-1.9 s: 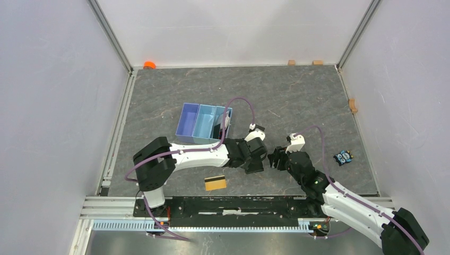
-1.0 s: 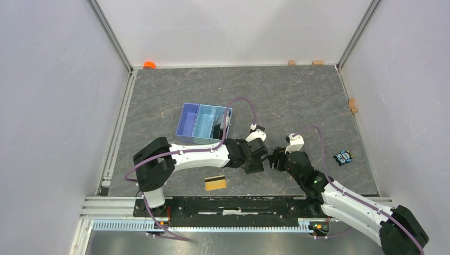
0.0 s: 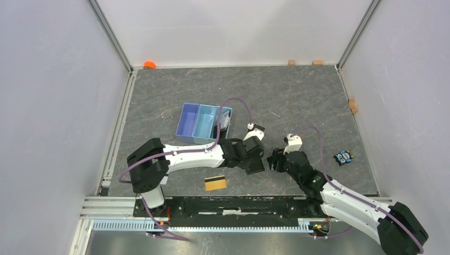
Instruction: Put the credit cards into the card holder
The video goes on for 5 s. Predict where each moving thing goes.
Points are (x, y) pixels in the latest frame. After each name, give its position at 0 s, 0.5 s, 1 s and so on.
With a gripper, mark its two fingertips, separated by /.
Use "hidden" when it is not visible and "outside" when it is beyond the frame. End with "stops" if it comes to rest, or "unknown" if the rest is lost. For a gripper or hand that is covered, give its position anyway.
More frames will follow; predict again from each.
black card holder wallet: (254, 161) (256, 160) (257, 159) (258, 159) (259, 158) (259, 158) (259, 157) (259, 156) (261, 155) stops
robot's left gripper: (245, 161)/(245, 161) (249, 160)/(249, 160) (252, 157)/(252, 157) (255, 156)/(255, 156) (256, 157)/(256, 157) (256, 156)/(256, 156) (255, 154)/(255, 154) (256, 153)/(256, 153) (259, 151)/(259, 151) (262, 150)/(262, 150) (264, 153)/(264, 153)
robot's right gripper: (268, 158)/(278, 156) (264, 162)/(273, 159) (260, 163)/(268, 161) stops

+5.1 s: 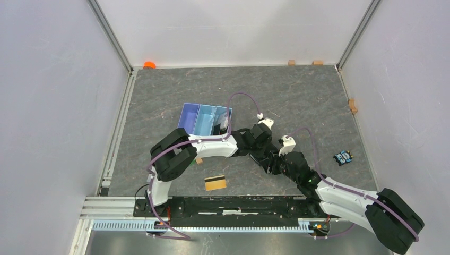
robot's left gripper: (264, 154)/(264, 154) (264, 155)/(264, 155) (265, 154)/(265, 154) (265, 154)/(267, 155) (259, 151)/(262, 153) (255, 146)/(261, 151) (259, 147)/(262, 150) (259, 146)/(261, 148) (260, 147)/(260, 147) stops
robot's right gripper: (260, 162)/(268, 161) (263, 162)/(271, 161) (272, 160)/(282, 159) (275, 157)/(285, 156) (275, 157)/(285, 156) (274, 159)/(284, 158) (273, 159)/(284, 158) (273, 161)/(283, 160) (271, 159)/(281, 159) stops

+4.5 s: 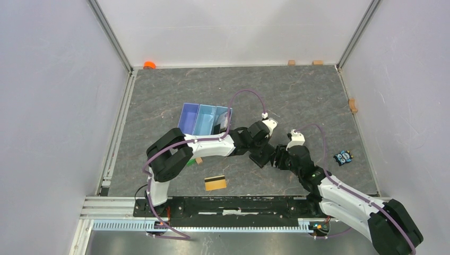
black card holder wallet: (262, 155) (262, 155) (262, 155) (262, 155) (263, 155) (264, 157) (266, 158) (266, 160) (265, 162) stops
robot's left gripper: (262, 149)/(262, 149) (262, 149)/(262, 149) (264, 149)/(264, 149) (264, 149)/(264, 149) (264, 150)/(264, 150) (266, 153)/(266, 153) (268, 154)/(268, 154) (268, 156)/(268, 156) (266, 159)/(266, 159) (264, 162)/(264, 162) (263, 162)/(263, 162)

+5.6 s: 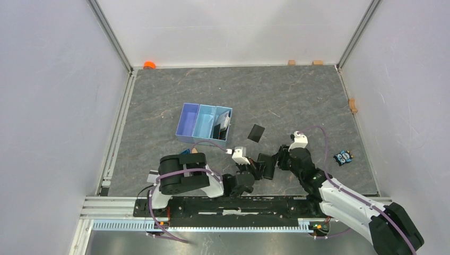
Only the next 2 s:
black card holder wallet: (266, 166) (263, 167) (255, 168) stops
robot's left gripper: (264, 165)/(264, 165) (267, 167)/(267, 167) (256, 168)/(268, 175) (222, 129)/(240, 134) (169, 124)/(189, 121)
robot's right gripper: (273, 157)/(281, 157) (274, 157)/(282, 157) (275, 148)/(288, 148) (281, 142)/(300, 143) (293, 132)/(314, 133)

